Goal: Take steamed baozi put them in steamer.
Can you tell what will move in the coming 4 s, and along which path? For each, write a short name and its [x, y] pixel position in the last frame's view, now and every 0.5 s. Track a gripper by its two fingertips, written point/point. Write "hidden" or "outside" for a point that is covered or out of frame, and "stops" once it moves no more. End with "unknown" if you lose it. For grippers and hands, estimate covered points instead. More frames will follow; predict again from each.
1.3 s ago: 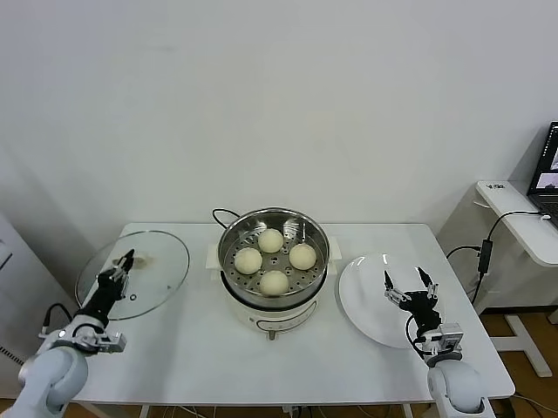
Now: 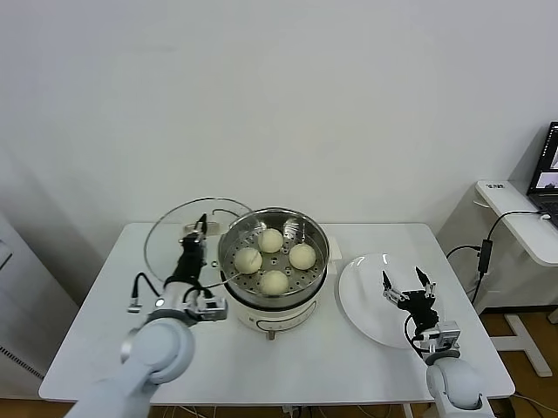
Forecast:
glass lid with white handle: [203, 243] [239, 242] [261, 244] [271, 246] stops
robot's left gripper: [199, 216]/[199, 218] [238, 214]/[238, 216] [262, 217]/[262, 219] [272, 222]/[272, 223] [275, 225]/[275, 226] [276, 228]/[276, 229] [270, 225]/[274, 238] [251, 213]/[281, 241] [167, 220]/[202, 229]

